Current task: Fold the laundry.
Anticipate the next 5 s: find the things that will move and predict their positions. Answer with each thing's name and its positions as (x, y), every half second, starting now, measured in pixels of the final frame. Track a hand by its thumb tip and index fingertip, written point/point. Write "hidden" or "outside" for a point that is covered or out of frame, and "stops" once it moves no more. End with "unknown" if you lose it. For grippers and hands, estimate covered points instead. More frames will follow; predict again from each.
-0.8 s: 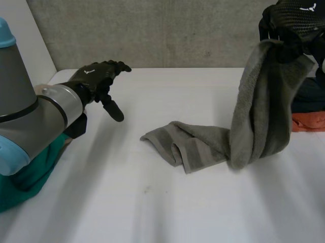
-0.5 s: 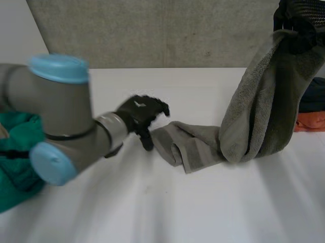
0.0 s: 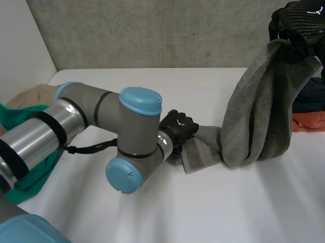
gray towel: (246, 119) (219, 109) (190, 123) (170, 127) (166, 106) (157, 90) (150, 86) (171, 82) (171, 62) (162, 105) (159, 117)
left robot hand: (177, 153)/(189, 141) (146, 107)/(153, 97) (115, 113)/(122, 104) (98, 101)/(105, 92) (107, 43)/(115, 35) (118, 8)/(124, 3) outside (80, 45)/(84, 35) (67, 45)/(71, 34) (76, 120)/(82, 106) (78, 149)/(88, 135)
right robot hand: (287, 60)/(282, 43) (296, 63)/(290, 46) (272, 89)/(273, 64) (262, 117)/(259, 87) (253, 142)/(243, 112) (233, 144)/(232, 119) (261, 90)/(261, 82) (283, 21)/(278, 17) (279, 34)/(275, 27) (253, 108)/(248, 98) (248, 127)/(243, 116)

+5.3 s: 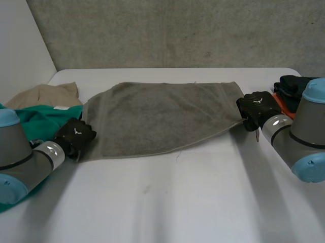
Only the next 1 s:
gray towel: (159, 117) (170, 117) (190, 145)
left robot hand: (78, 157)/(89, 144) (64, 142)/(71, 134) (78, 147)/(82, 139)
right robot hand: (248, 129)/(243, 117) (274, 136)/(267, 127) (280, 135)/(270, 124)

